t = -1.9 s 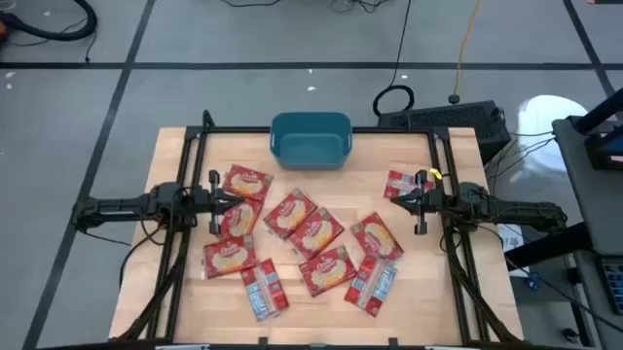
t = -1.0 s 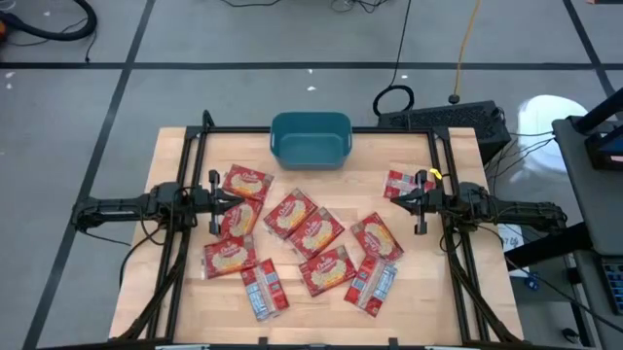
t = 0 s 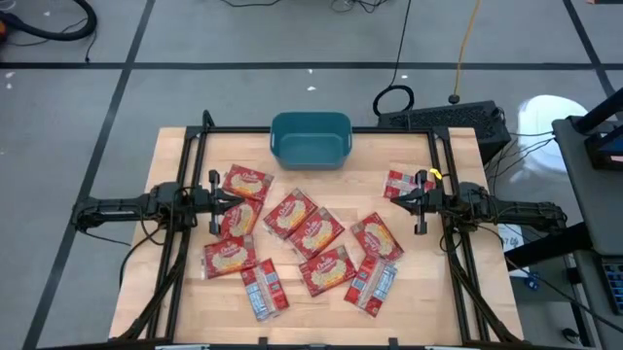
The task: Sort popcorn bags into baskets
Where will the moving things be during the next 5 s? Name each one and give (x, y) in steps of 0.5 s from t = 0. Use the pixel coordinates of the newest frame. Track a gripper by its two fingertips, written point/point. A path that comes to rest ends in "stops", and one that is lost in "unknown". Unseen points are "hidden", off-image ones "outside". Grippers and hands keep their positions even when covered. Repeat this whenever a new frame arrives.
robot's left gripper: (246, 200)/(246, 201) (246, 200)/(246, 201) (246, 200)/(246, 201) (246, 200)/(246, 201) (246, 200)/(246, 201) (246, 201)/(246, 202) (247, 195)/(247, 195) (252, 178)/(252, 179) (283, 202)/(283, 202) (305, 213)/(305, 214) (309, 215)/(309, 215)
robot's right gripper: (390, 202)/(390, 202) (390, 202)/(390, 202) (390, 202)/(390, 202) (395, 193)/(395, 193) (393, 173)/(393, 173) (377, 182)/(377, 182) (374, 198)/(374, 198) (370, 215)/(371, 213) (380, 240)/(380, 231) (398, 257)/(399, 247) (402, 259)/(404, 247)

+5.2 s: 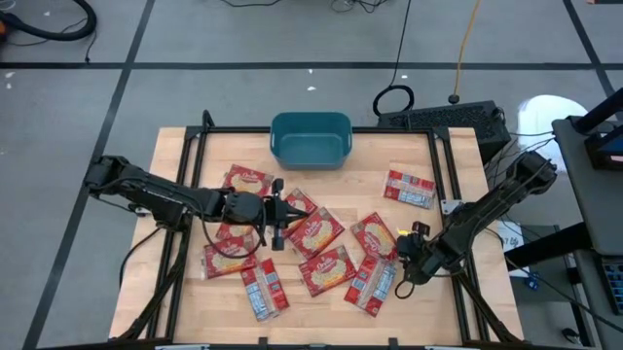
red popcorn bag: (377, 238) (369, 237) (356, 232) (348, 234) (345, 227) (345, 222) (347, 219) (350, 216) (349, 214) (339, 214) (346, 205)
robot's left gripper: (310, 214)/(310, 215) (311, 213)/(311, 214) (313, 213)/(313, 214) (323, 203)/(325, 211) (325, 210)/(328, 227) (329, 218)/(333, 232) (330, 223)/(331, 229) (333, 220)/(333, 220) (328, 220)/(328, 220) (313, 218)/(313, 218) (324, 210)/(324, 210)
robot's right gripper: (400, 261)/(402, 248) (393, 250)/(394, 250) (383, 236)/(383, 236) (372, 223)/(372, 223) (365, 210)/(365, 210) (363, 203)/(363, 203) (362, 203)/(362, 203) (363, 198)/(364, 196) (373, 201)/(378, 189) (371, 220)/(373, 207) (368, 216)/(368, 203)

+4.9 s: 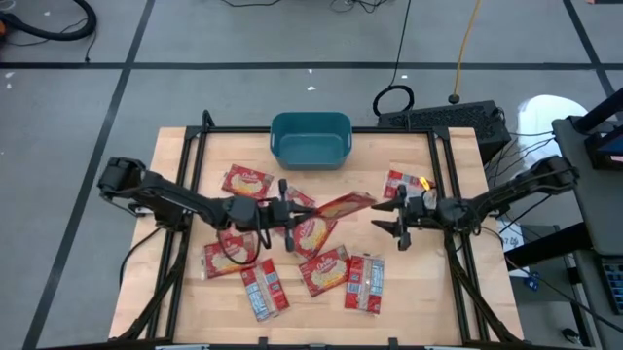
red popcorn bag: (346, 205) (348, 202) (351, 199) (353, 196) (346, 206) (338, 216) (333, 216) (331, 214) (330, 203) (324, 199) (316, 197)
robot's left gripper: (322, 211)/(322, 211) (330, 207)/(330, 208) (331, 211)/(332, 213) (316, 197)/(321, 213) (309, 191)/(315, 209) (316, 189)/(320, 212) (325, 202)/(327, 219) (327, 211)/(327, 213) (322, 202)/(322, 203) (307, 198)/(307, 198) (302, 195)/(303, 196)
robot's right gripper: (371, 220)/(371, 207) (350, 215)/(349, 202) (346, 210)/(346, 207) (349, 202)/(349, 201) (349, 215)/(349, 213) (343, 223)/(343, 222) (340, 222)/(340, 220) (340, 218)/(340, 216) (348, 203)/(349, 192) (354, 207)/(355, 193) (345, 201)/(348, 188)

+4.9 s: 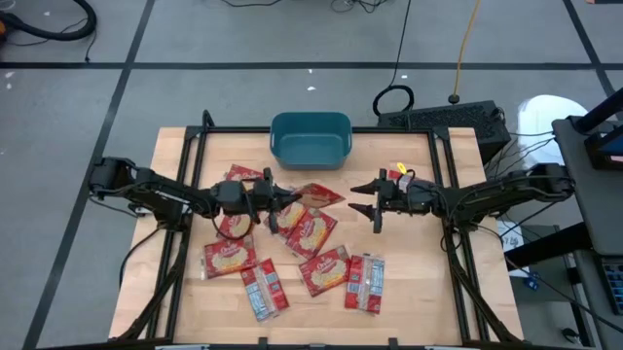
red popcorn bag: (316, 195) (312, 201) (311, 209) (308, 207) (305, 205) (303, 202) (302, 200) (302, 198) (304, 190) (313, 151) (318, 124)
robot's left gripper: (303, 196)/(303, 196) (302, 199)/(303, 200) (302, 207)/(302, 208) (302, 204)/(302, 205) (302, 198)/(302, 198) (301, 195)/(301, 196) (298, 192)/(298, 192) (297, 189)/(298, 191) (296, 182)/(298, 192) (284, 179)/(294, 195) (290, 193)/(296, 204)
robot's right gripper: (347, 203)/(350, 190) (329, 205)/(331, 191) (325, 215)/(325, 204) (319, 213)/(319, 206) (315, 209)/(316, 198) (313, 205)/(313, 202) (312, 208)/(312, 197) (310, 199)/(310, 197) (310, 193)/(311, 193) (327, 150)/(327, 149) (326, 116)/(326, 116)

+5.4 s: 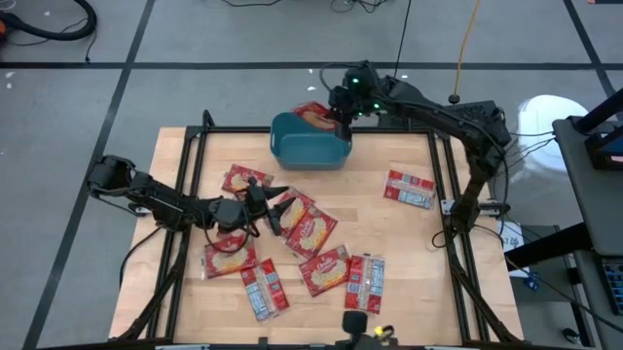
red popcorn bag: (317, 117) (312, 133) (311, 143) (311, 147) stops
robot's left gripper: (290, 188)/(296, 198) (288, 181)/(295, 190) (288, 183)/(295, 191) (288, 183)/(295, 191) (288, 183)/(294, 192) (287, 190)/(294, 200) (287, 205)/(292, 215) (272, 214)/(278, 224) (279, 219)/(285, 232) (278, 221)/(284, 237) (270, 219)/(276, 236)
robot's right gripper: (324, 118)/(324, 117) (318, 135)/(318, 134) (321, 148)/(321, 148) (314, 149)/(313, 144) (309, 140)/(310, 135) (316, 161)/(316, 157) (338, 213)/(338, 208) (343, 228)/(343, 223) (345, 228)/(345, 223) stops

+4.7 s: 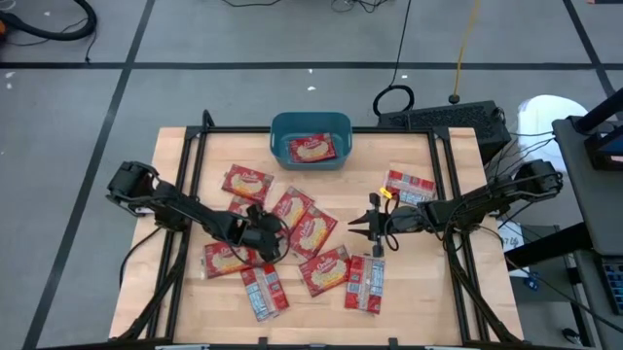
red popcorn bag: (289, 213) (286, 212) (288, 207) (292, 208) (299, 208) (306, 209) (311, 216) (311, 209) stops
robot's left gripper: (277, 221)/(283, 237) (265, 217)/(270, 233) (266, 223)/(269, 234) (274, 226)/(274, 226) (285, 216)/(285, 216) (293, 213)/(293, 213) (305, 212)/(305, 212) (306, 208)/(306, 210) (292, 210)/(296, 217) (288, 200)/(293, 206) (293, 206)/(297, 210)
robot's right gripper: (348, 229)/(348, 224) (348, 228)/(347, 223) (347, 228)/(347, 223) (347, 230)/(346, 225) (336, 229)/(337, 224) (333, 229)/(334, 218) (333, 231)/(335, 217) (331, 231)/(333, 217) (329, 232)/(328, 220) (333, 215)/(330, 207) (329, 214)/(324, 209)

